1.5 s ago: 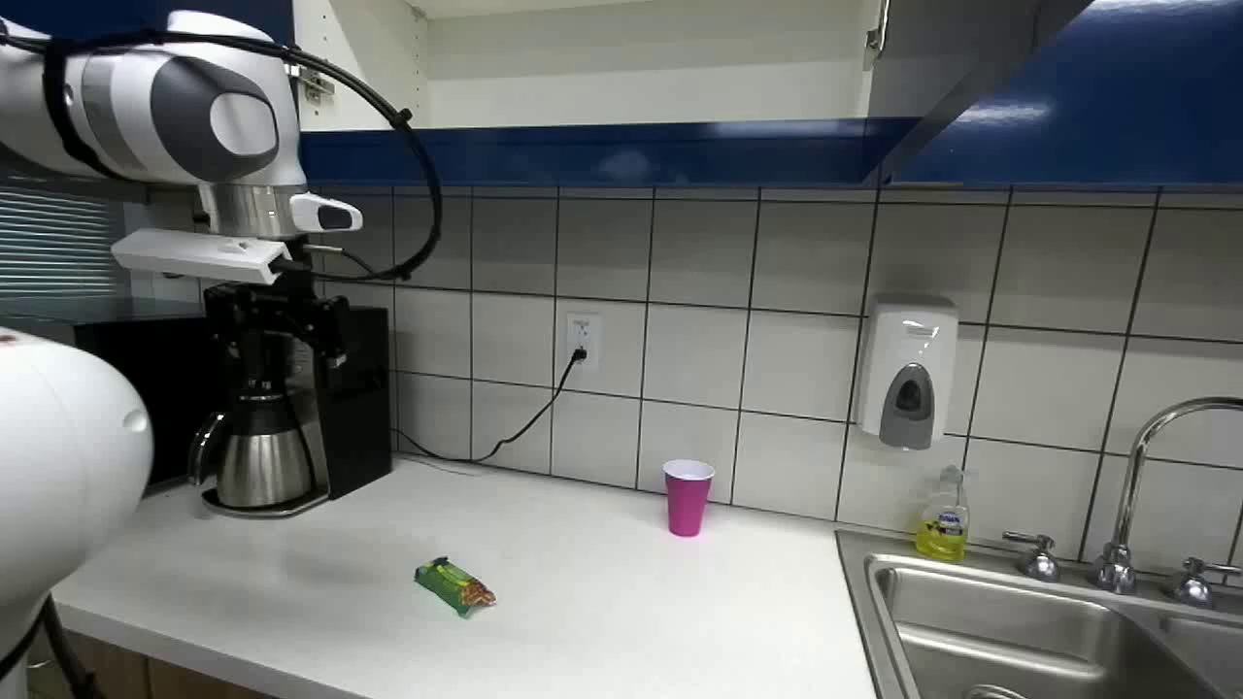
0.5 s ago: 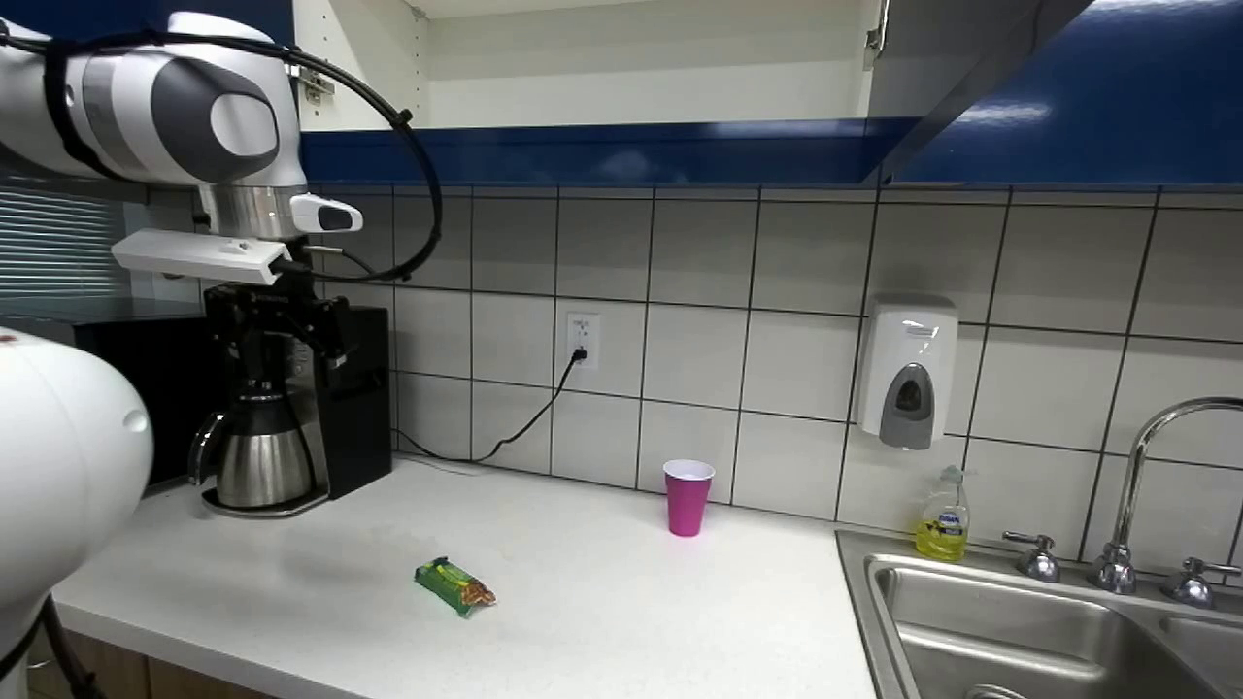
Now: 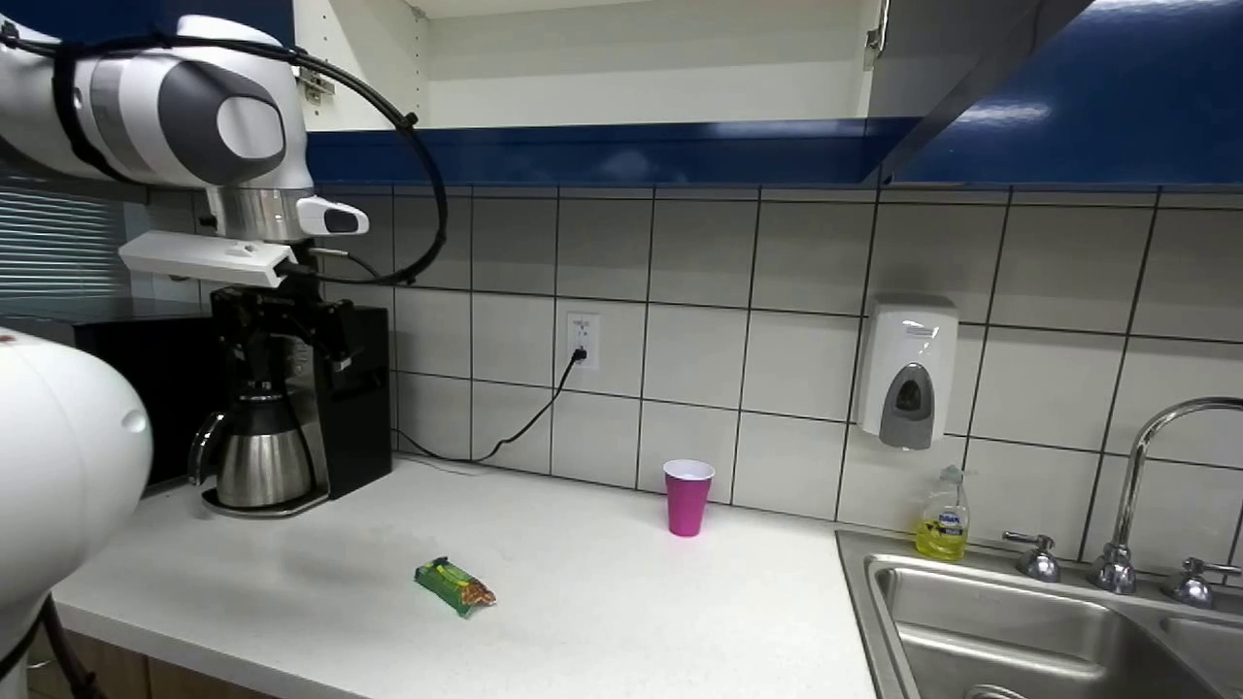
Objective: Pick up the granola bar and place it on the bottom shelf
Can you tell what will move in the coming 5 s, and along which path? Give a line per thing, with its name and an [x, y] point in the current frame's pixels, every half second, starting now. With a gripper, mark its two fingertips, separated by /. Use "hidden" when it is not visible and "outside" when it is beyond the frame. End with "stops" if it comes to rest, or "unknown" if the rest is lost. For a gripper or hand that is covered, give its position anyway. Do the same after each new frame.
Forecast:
gripper: [337, 386]/[263, 379] [375, 398]/[306, 389] [424, 412]/[359, 401] [456, 465]/[394, 452] [474, 521]/[413, 507] [487, 552]/[428, 540] [497, 561]/[440, 550] [491, 562]/[435, 553] [491, 562]/[435, 553] [486, 569]/[427, 562] [490, 565]/[426, 567]

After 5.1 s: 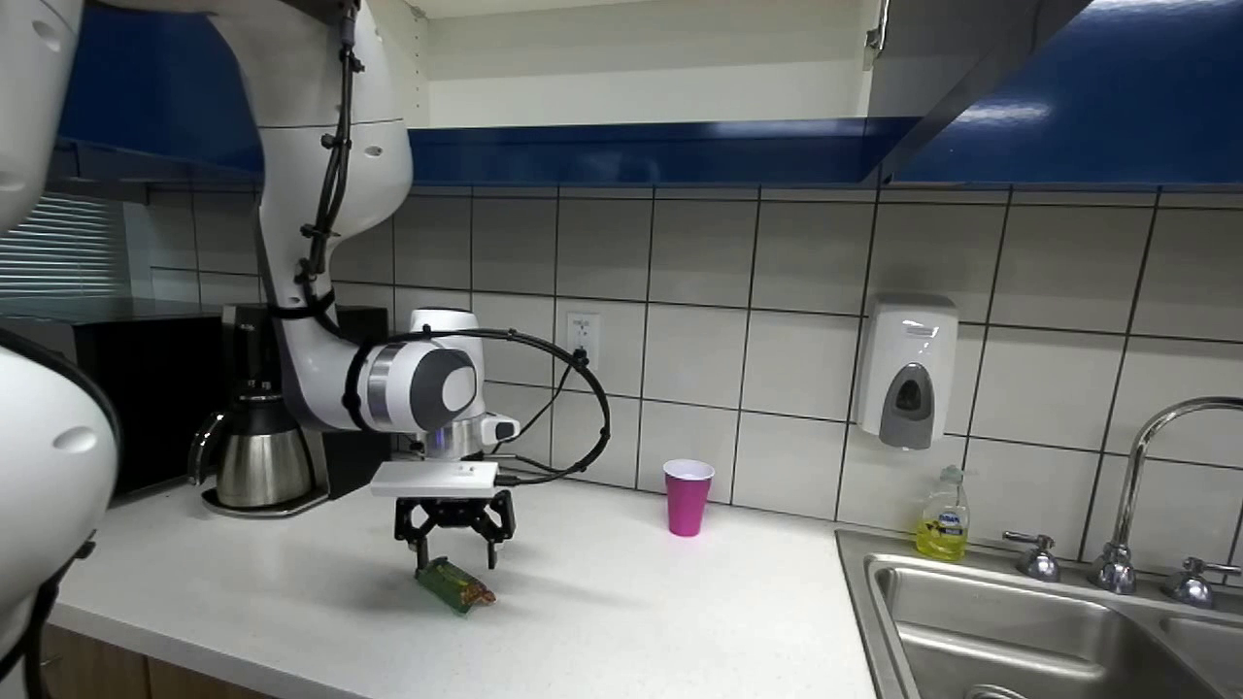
green granola bar: [454, 586] [454, 586] [454, 586] [454, 586] [454, 586] [456, 586] [461, 585] [464, 584] [464, 573] [463, 551] [456, 536]
gripper: [491, 564]/[426, 567] [479, 560]/[412, 571] [476, 564]/[410, 579] [485, 562]/[422, 582] [488, 566]/[427, 588] [488, 570]/[430, 592] [477, 583]/[445, 595] [475, 583]/[449, 593] [475, 576]/[448, 586] [477, 550]/[451, 560] [471, 538]/[443, 547]

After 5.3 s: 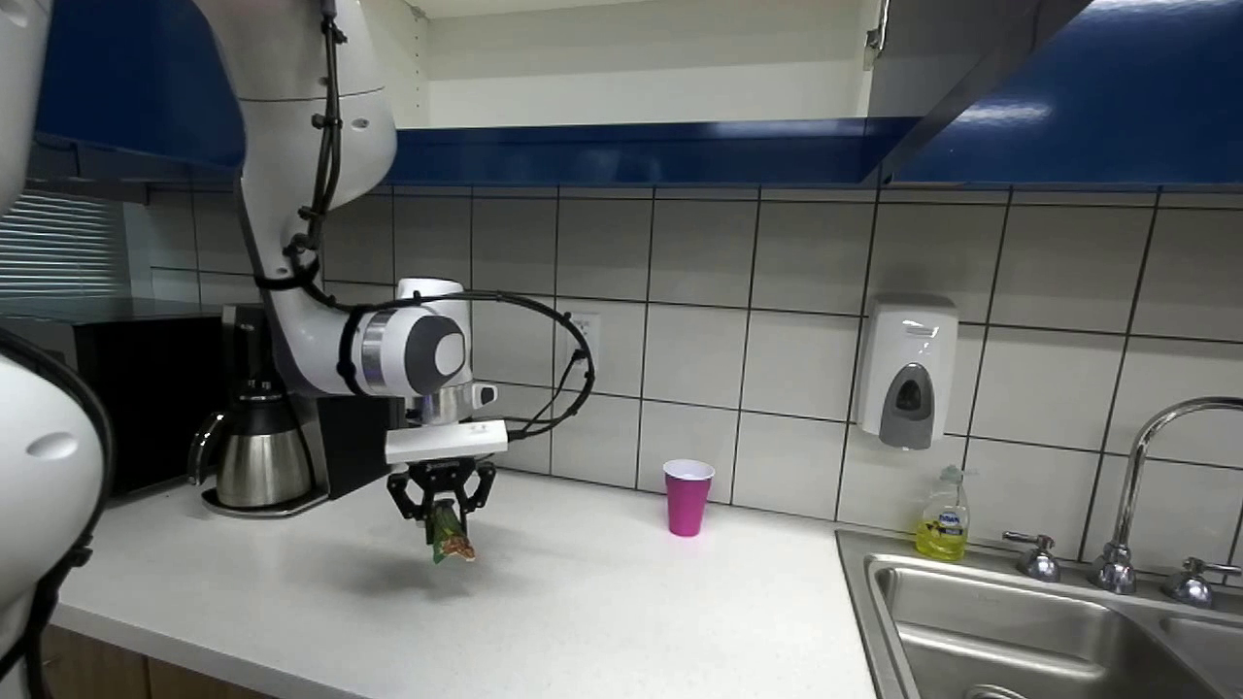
green granola bar: [449, 532] [414, 534] [398, 492] [384, 448] [368, 386] [360, 323] [367, 250] [380, 191] [391, 139] [403, 106] [427, 103]
gripper: [461, 535]/[432, 541] [432, 536]/[401, 539] [405, 522]/[373, 524] [408, 455]/[377, 456] [392, 384]/[362, 386] [385, 319]/[355, 321] [391, 241]/[362, 243] [407, 184]/[379, 186] [414, 131]/[386, 134] [428, 102]/[402, 105] [451, 103]/[426, 104]

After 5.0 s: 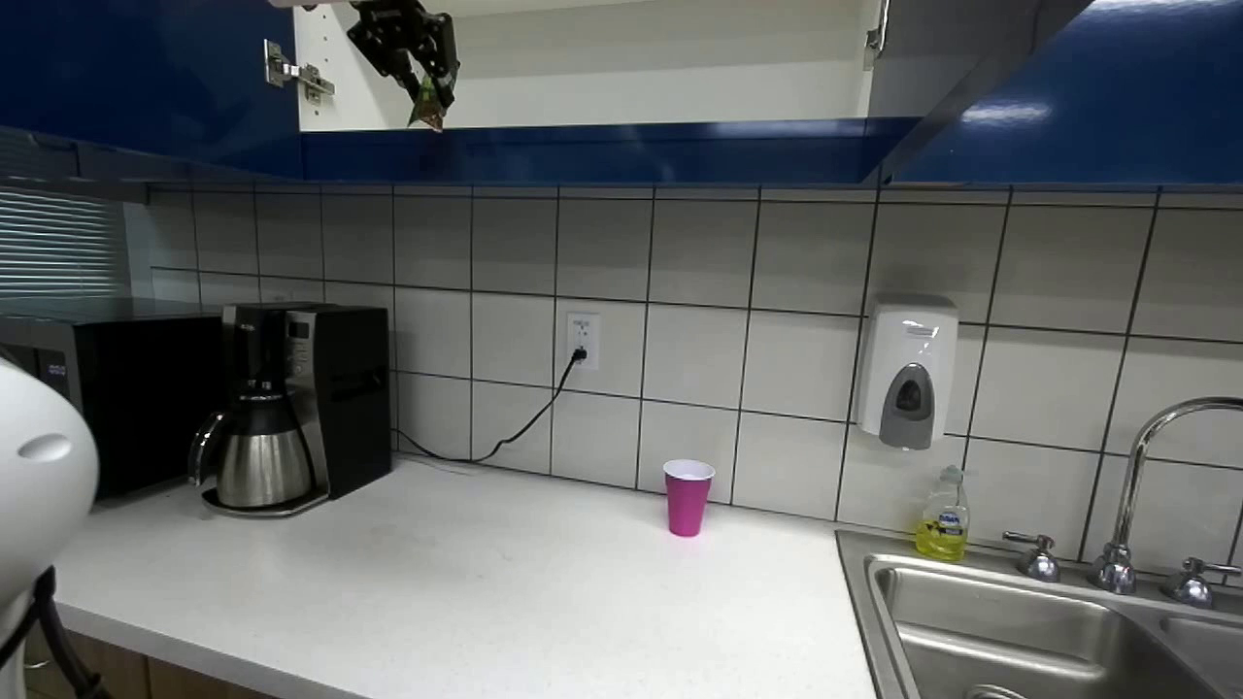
green granola bar: [427, 103] [442, 97] [459, 102] [475, 106] [488, 118] stops
gripper: [451, 103]/[426, 104] [464, 99]/[440, 100] [482, 107]/[459, 108] [495, 106]/[473, 107] [508, 109]/[485, 111] [520, 100]/[475, 105] [517, 98]/[471, 103] [508, 115]/[461, 120] [494, 103]/[445, 108] [474, 94]/[422, 101] [448, 156]/[394, 157]

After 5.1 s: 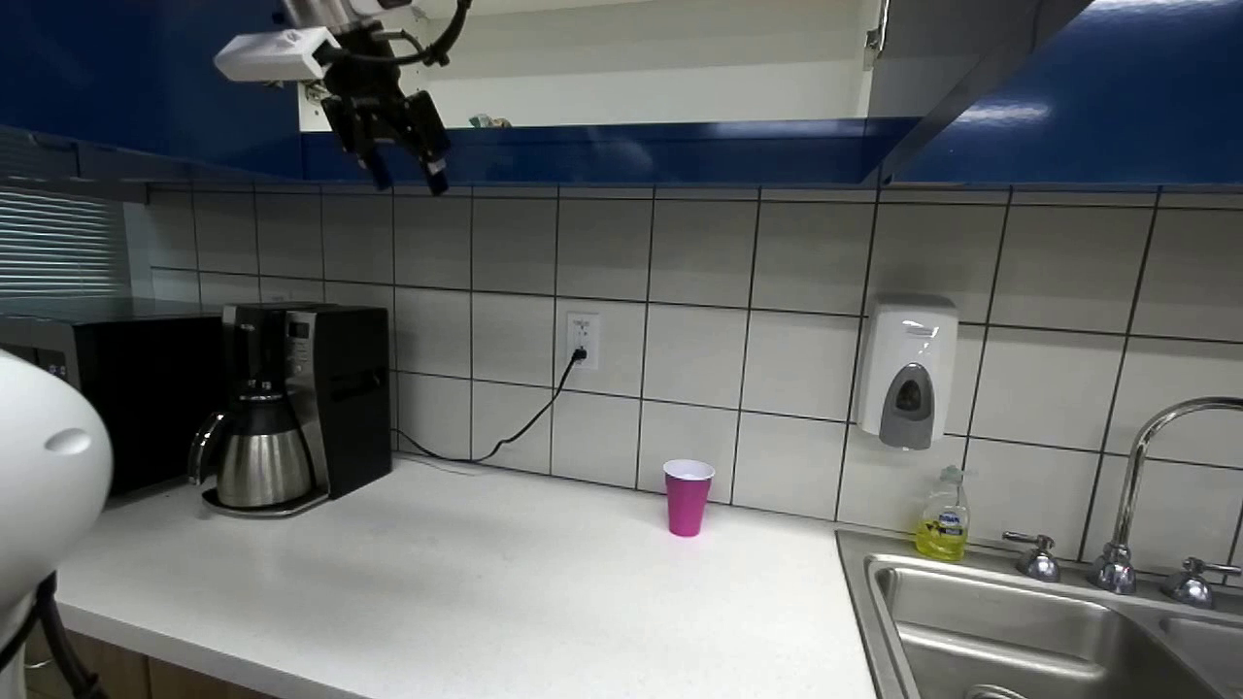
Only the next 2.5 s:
gripper: [443, 190]/[389, 188] [435, 302]/[378, 295] [437, 368]/[375, 362] [419, 425]/[358, 413] [410, 455]/[347, 442] [410, 457]/[347, 444]

